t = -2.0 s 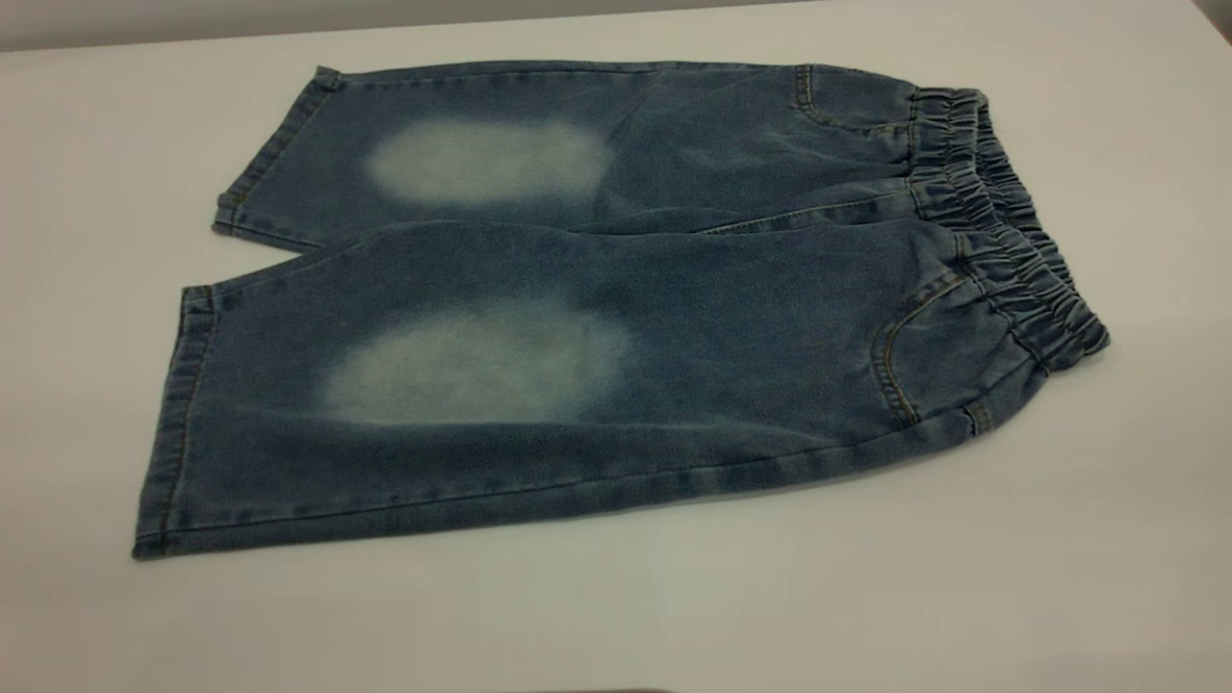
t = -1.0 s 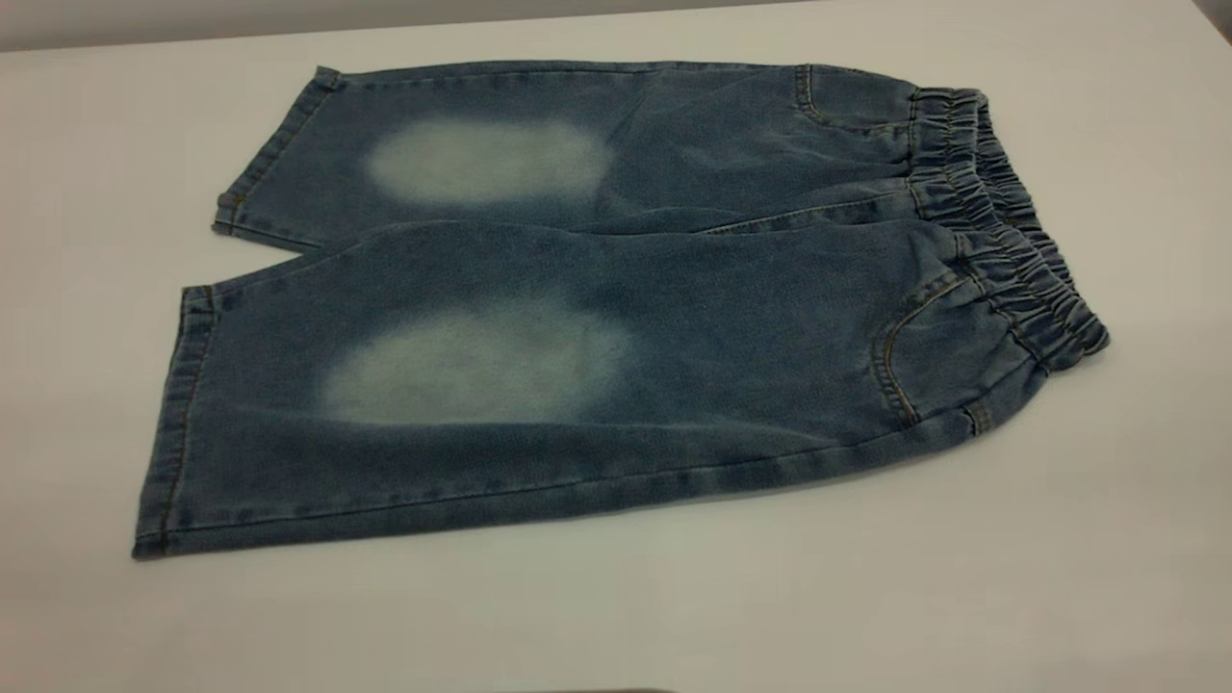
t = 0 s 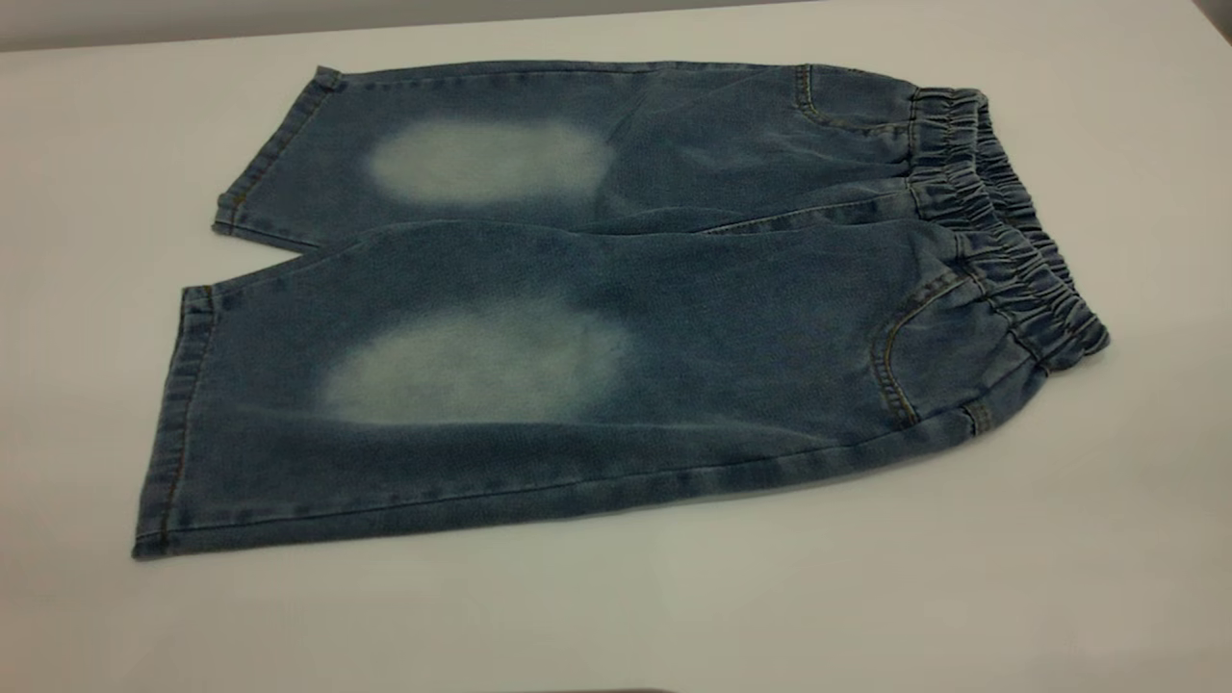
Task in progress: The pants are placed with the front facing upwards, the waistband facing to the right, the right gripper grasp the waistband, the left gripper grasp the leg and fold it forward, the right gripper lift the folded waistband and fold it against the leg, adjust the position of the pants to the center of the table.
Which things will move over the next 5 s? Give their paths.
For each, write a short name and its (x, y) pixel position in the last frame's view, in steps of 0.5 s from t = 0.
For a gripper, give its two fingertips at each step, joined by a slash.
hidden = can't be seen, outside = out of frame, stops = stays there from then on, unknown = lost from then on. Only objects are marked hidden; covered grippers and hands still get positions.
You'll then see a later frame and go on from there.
right gripper: outside outside outside outside outside outside outside (1111, 267)/(1213, 320) (1071, 314)/(1168, 364) (1050, 314)/(1132, 371) (1041, 312)/(1118, 364)

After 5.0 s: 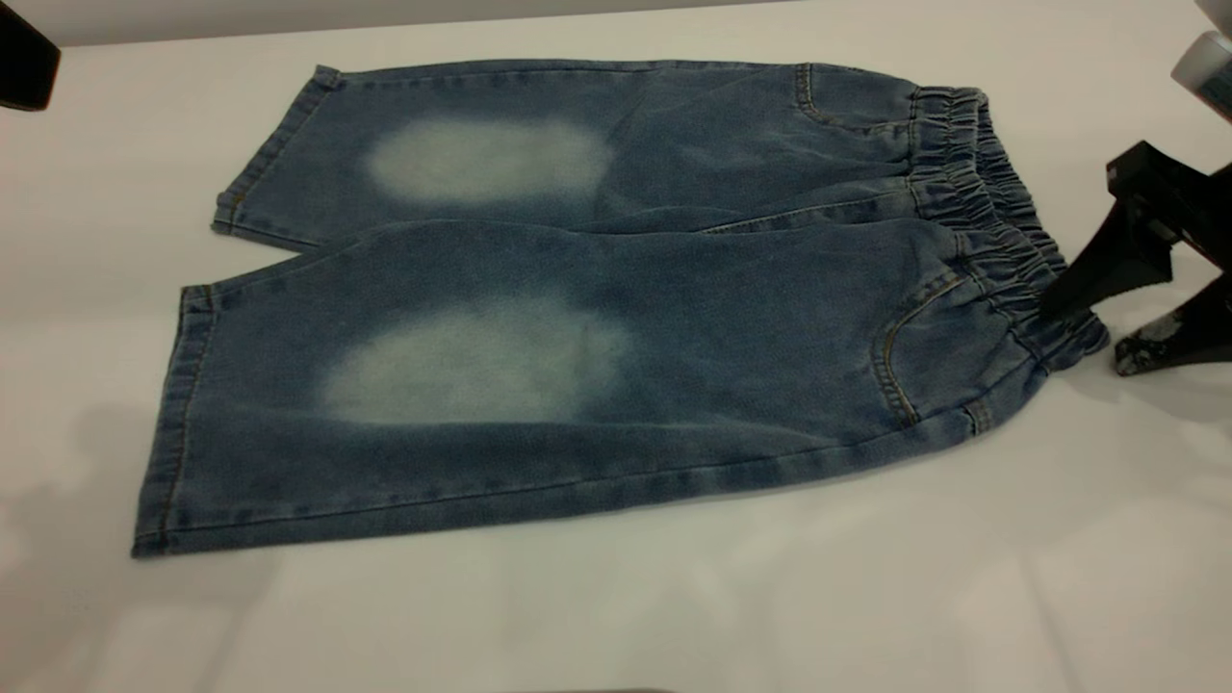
blue denim pants: (587, 293) (587, 293) (582, 291) (576, 290) (568, 286) (564, 283) (564, 280) (564, 277) (564, 277) (572, 290) (581, 305)
left gripper: outside outside outside outside outside outside outside (135, 500)/(90, 474) (165, 540)/(139, 517) outside outside
right gripper: (1041, 314)/(1118, 366) (1036, 297)/(1113, 350) (1007, 299)/(1062, 340) (986, 285)/(1015, 314) (982, 235)/(998, 257) (994, 182)/(1009, 205) (998, 171)/(1011, 194) (999, 152)/(1011, 175) (999, 152)/(1011, 175) (1029, 139)/(1042, 164) (1065, 124)/(1080, 150)

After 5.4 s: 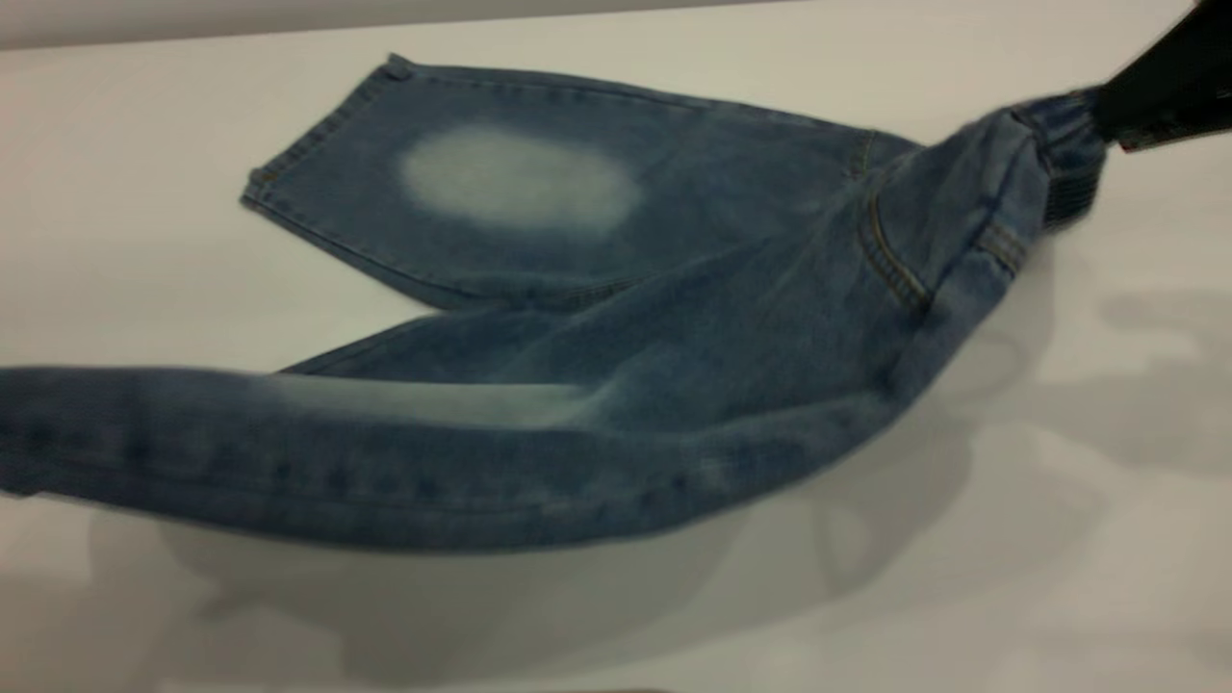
blue denim pants: (587, 316) (610, 292) (637, 220) (679, 217) (702, 227) (710, 234) (715, 238) stops
left gripper: outside outside outside (194, 35)/(186, 29) (278, 74)/(269, 68) (310, 86)/(300, 81) (325, 92)/(304, 88) (347, 96)/(274, 89) (379, 132)/(306, 117) (407, 162)/(334, 141) (420, 161)/(347, 142)
right gripper: (1091, 114)/(1107, 141) (1129, 94)/(1144, 119) (1117, 68)/(1124, 89) (1096, 109)/(1103, 128) (1094, 152)/(1101, 172) (1102, 168)/(1109, 187) (1108, 159)/(1116, 184) (1107, 100)/(1131, 160) (1059, 102)/(1107, 192) (1026, 146)/(1098, 261) (1050, 319)/(1141, 440)

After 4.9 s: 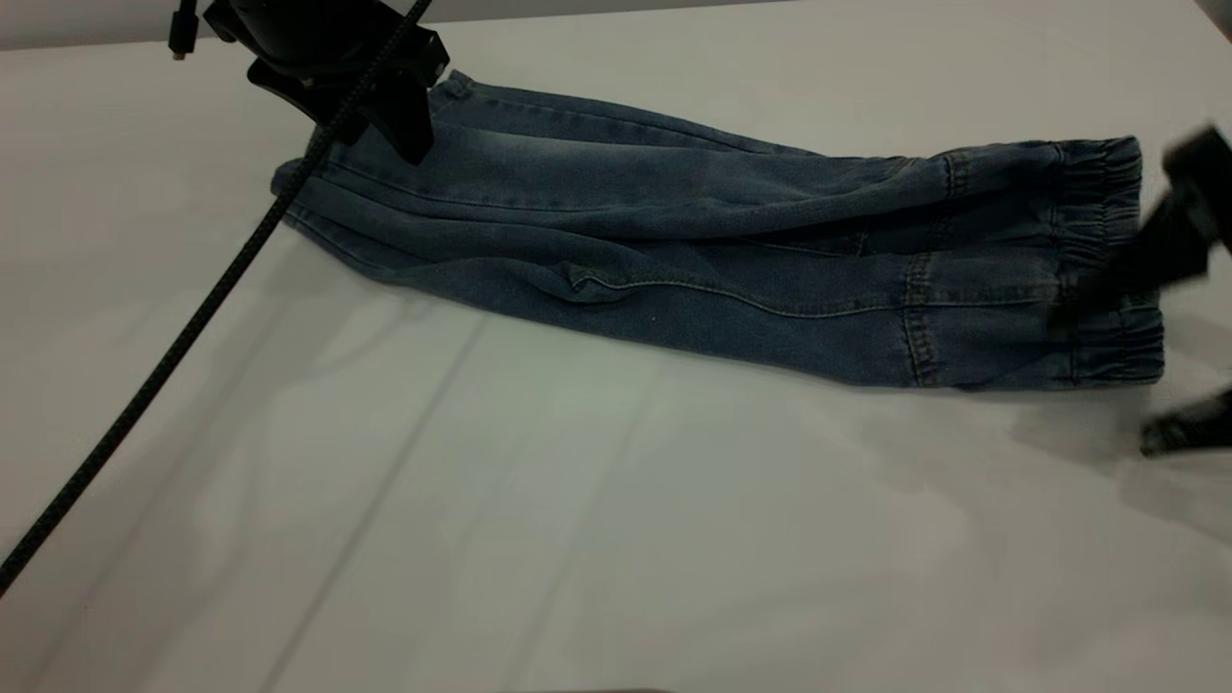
blue denim pants: (720, 243) (720, 242) (720, 241) (720, 236) (712, 222) (693, 209) (684, 186) (694, 161) (699, 153) (696, 136) (709, 137)
left gripper: (420, 162)/(346, 142) (423, 161)/(350, 143) (422, 167)/(348, 150) (422, 167)/(348, 150) (443, 199)/(370, 179) (516, 224)/(445, 203) (624, 241)/(557, 223) (688, 278)/(626, 263) (644, 252)/(591, 237) (591, 228)/(550, 217) (607, 246)/(566, 237)
right gripper: (1049, 321)/(1142, 445) (1048, 308)/(1134, 420) (1024, 296)/(1101, 404) (1024, 285)/(1101, 384) (1043, 258)/(1094, 322) (1038, 211)/(1063, 243) (1011, 154)/(1030, 185) outside outside outside outside

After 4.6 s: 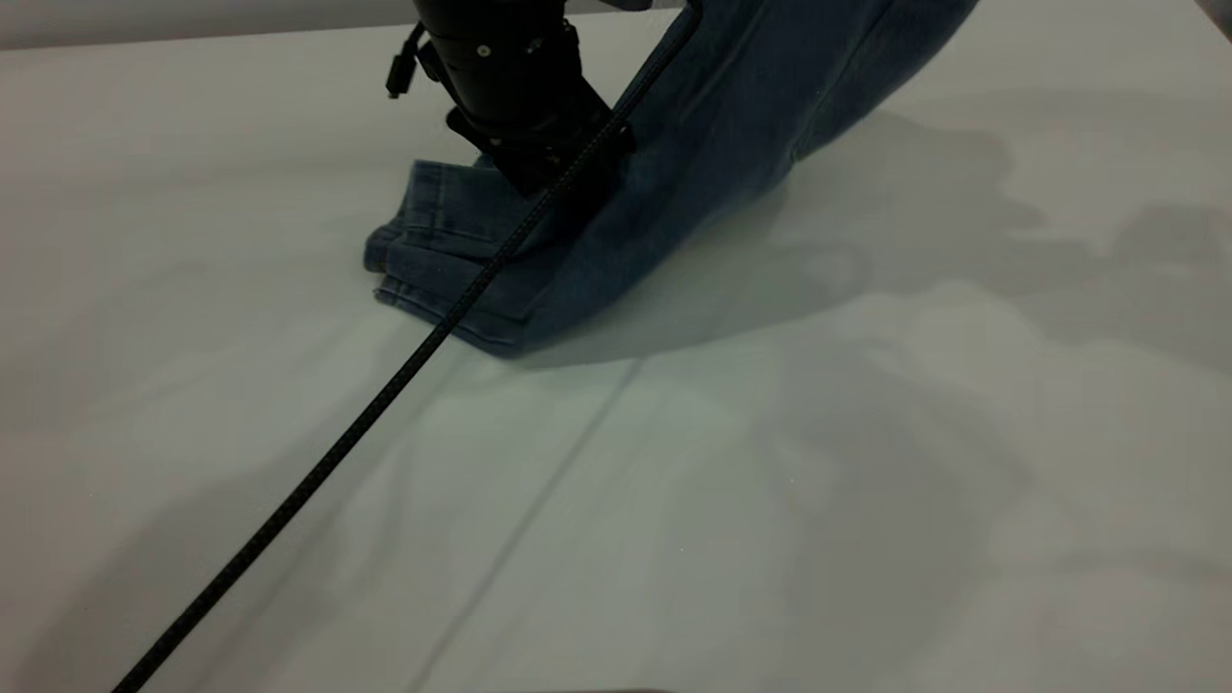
blue denim pants: (693, 131) (711, 138) (718, 167) (727, 195) (734, 220) (703, 241) (691, 251) (667, 257) (649, 257) (640, 256) (636, 260)
left gripper: (581, 225)/(543, 216) (611, 249)/(569, 240) (589, 159)/(533, 142) (572, 91)/(506, 67) outside outside outside outside outside outside outside
right gripper: outside outside outside outside outside (661, 17)/(683, 35) (601, 90)/(622, 110) (533, 104)/(598, 135) (509, 102)/(610, 142) (517, 123)/(632, 166) (511, 212)/(604, 270)

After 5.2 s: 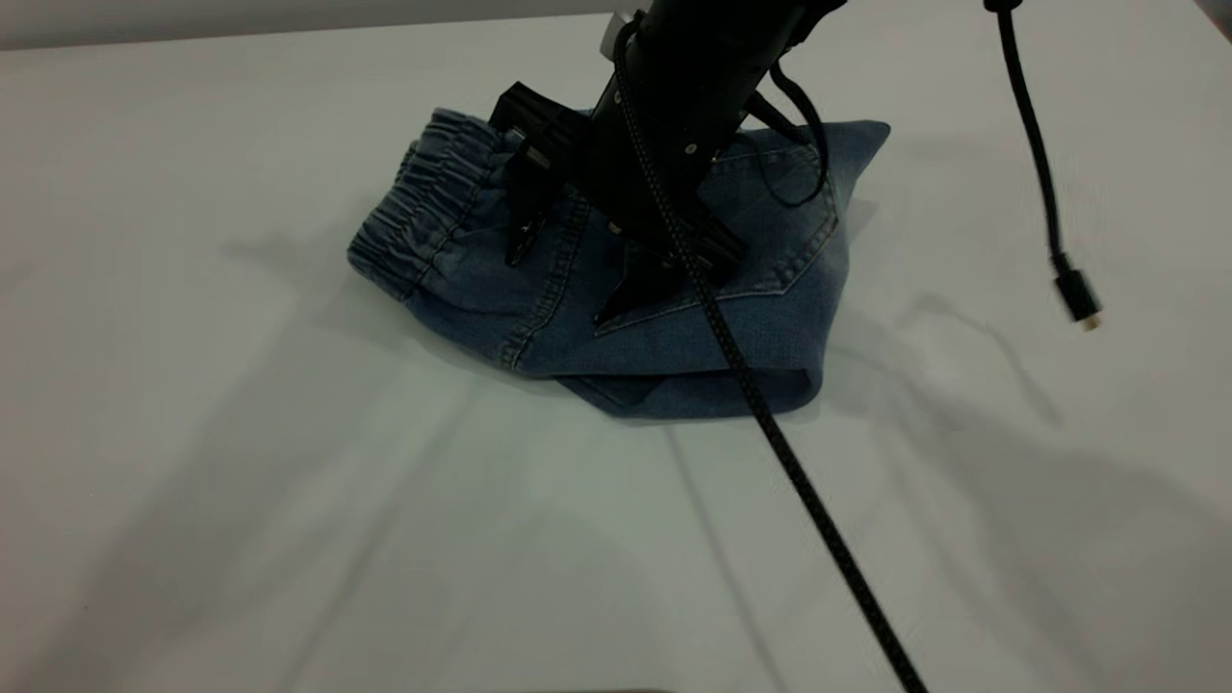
blue denim pants: (633, 262) (636, 265) (665, 299) (683, 321) stops
right gripper: (510, 264)/(595, 321) (513, 300)/(611, 333) (583, 397)/(676, 374) (651, 355)/(732, 287) (701, 85)/(760, 0) outside outside outside outside outside outside

